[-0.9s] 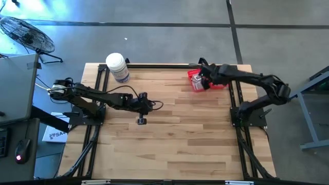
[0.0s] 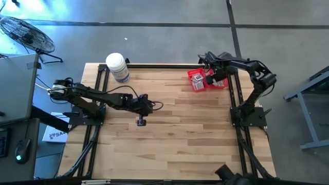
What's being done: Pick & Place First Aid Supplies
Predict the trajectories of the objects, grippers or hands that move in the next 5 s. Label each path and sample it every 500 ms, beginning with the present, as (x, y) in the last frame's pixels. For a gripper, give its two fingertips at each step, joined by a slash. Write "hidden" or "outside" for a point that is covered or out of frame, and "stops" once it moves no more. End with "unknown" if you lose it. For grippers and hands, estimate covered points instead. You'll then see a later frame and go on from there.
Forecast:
robot's left gripper: (152, 112)/(152, 112) (149, 113)/(149, 113) (144, 105)/(144, 105) (139, 101)/(139, 101) (139, 100)/(139, 100) (138, 100)/(138, 100) (138, 97)/(138, 97) (138, 98)/(138, 98) (134, 101)/(134, 101) (134, 105)/(134, 105) (134, 109)/(134, 109)
robot's right gripper: (220, 82)/(220, 82) (220, 81)/(221, 80) (196, 95)/(196, 95) (206, 96)/(206, 96) (211, 104)/(211, 104) (207, 110)/(207, 110) stops

